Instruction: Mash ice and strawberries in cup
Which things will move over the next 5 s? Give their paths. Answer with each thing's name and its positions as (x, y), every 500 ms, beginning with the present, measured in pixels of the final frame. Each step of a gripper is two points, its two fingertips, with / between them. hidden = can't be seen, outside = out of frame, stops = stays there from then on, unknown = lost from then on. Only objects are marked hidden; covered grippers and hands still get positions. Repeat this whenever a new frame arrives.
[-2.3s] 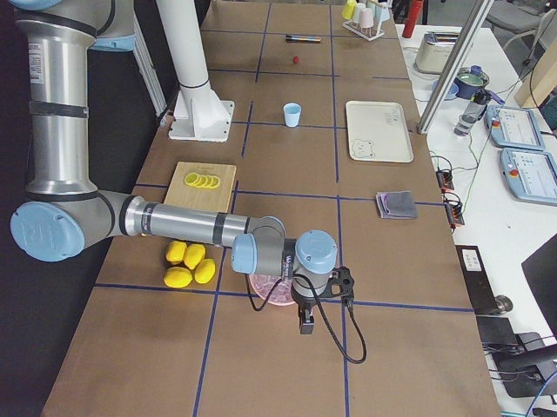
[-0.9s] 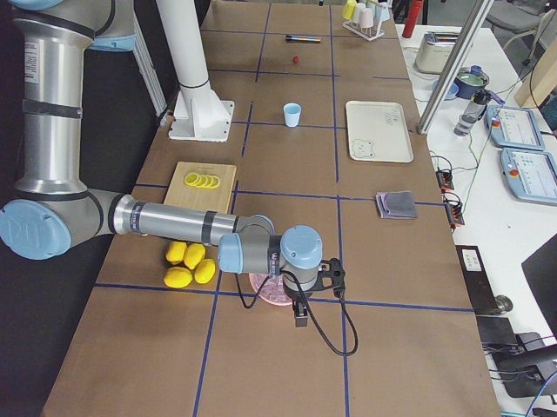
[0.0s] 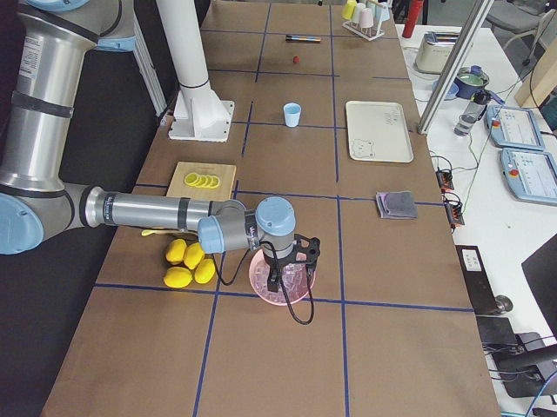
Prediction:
clear ice cube: (268, 281) (268, 281) (268, 281) (268, 281) (268, 281) (268, 280) (269, 278) (269, 277) (271, 271) (274, 258) hidden
robot's right gripper: (283, 257)/(277, 286) (282, 250)/(272, 276) (278, 254)/(268, 278) (276, 256)/(267, 278) (277, 258)/(269, 279) (278, 259)/(270, 279) (278, 260)/(271, 279) (279, 260)/(273, 277) (278, 265)/(275, 272) (281, 255)/(278, 262) (296, 205)/(293, 212)

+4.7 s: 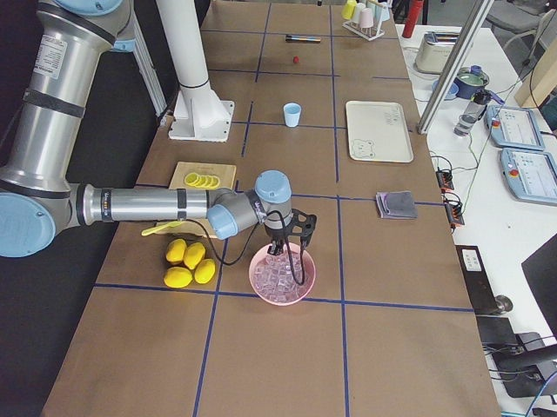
clear ice cube: (275, 253) hidden hidden hidden hidden (289, 108) hidden hidden hidden hidden hidden
robot's right gripper: (284, 241)/(282, 248) (302, 179)/(299, 186) (301, 119)/(297, 125) (299, 103)/(296, 107) (296, 103)/(293, 108) (297, 100)/(291, 109) (302, 99)/(294, 109) (313, 121)/(300, 138) (305, 167)/(299, 188) (295, 208)/(298, 232) (288, 236)/(295, 261)

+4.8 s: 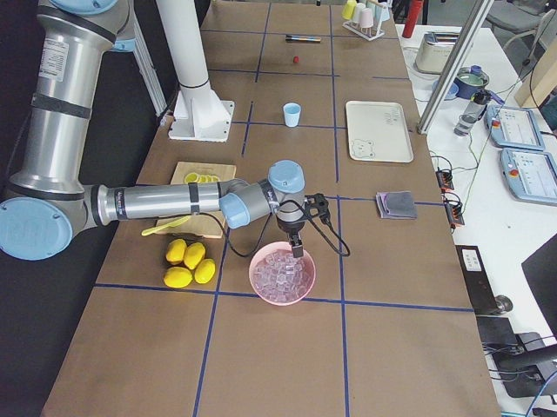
clear ice cube: (296, 276) (296, 276) (296, 276) (296, 276) (296, 276) (297, 273) (299, 263) (304, 212) (307, 162) (301, 137) (292, 119)
robot's right gripper: (290, 230)/(297, 254) (288, 244)/(294, 270) (289, 254)/(295, 278) (289, 256)/(294, 279) (288, 257)/(293, 276) (290, 264)/(292, 270) (295, 250)/(296, 256) (309, 205)/(308, 211) (317, 151)/(314, 156) (301, 116)/(299, 121) (293, 100)/(291, 104)

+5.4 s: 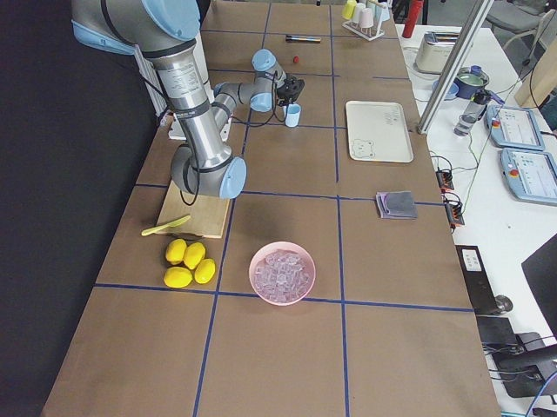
robot's right gripper: (294, 99)/(292, 103) (296, 98)/(290, 107) (298, 107)/(291, 119) (297, 142)/(288, 162) (291, 195)/(286, 219) (279, 246)/(274, 273) (281, 267)/(275, 292) (287, 270)/(279, 294) (286, 267)/(277, 290) (286, 268)/(276, 289) (283, 274)/(278, 284)

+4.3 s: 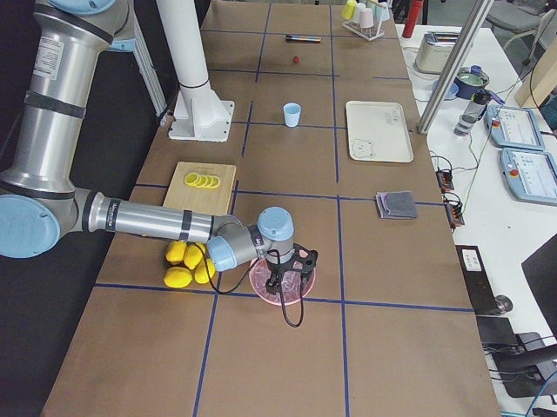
clear ice cube: (272, 291) (272, 287) (271, 284) (273, 273) (285, 225) (292, 184) (290, 150) (289, 117) hidden hidden hidden
robot's right gripper: (286, 267)/(277, 289) (285, 269)/(277, 288) (282, 275)/(279, 282) (282, 264)/(279, 272) (295, 222)/(292, 229) (309, 161)/(305, 167) (303, 113)/(299, 117) (298, 100)/(294, 104) (292, 103)/(288, 107) (292, 103)/(287, 108) (297, 100)/(288, 109)

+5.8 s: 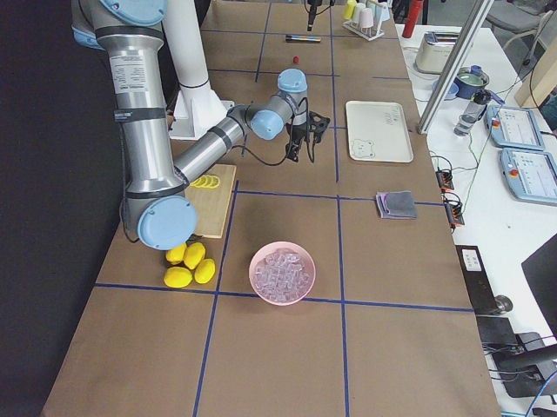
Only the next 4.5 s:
red strawberry: (296, 60) (296, 60) (296, 60) (296, 60) (296, 60) (296, 59) (297, 59) (294, 67) (289, 80) hidden
robot's left gripper: (310, 22)/(309, 30) (301, 42)/(300, 52) (297, 49)/(295, 59) (296, 52)/(294, 62) (297, 54)/(295, 63) (297, 57)/(296, 63) (297, 58)/(297, 61) (297, 64)/(297, 66) (286, 90)/(286, 91) (286, 101)/(287, 103)
robot's right gripper: (306, 143)/(296, 161) (308, 162)/(300, 182) stops

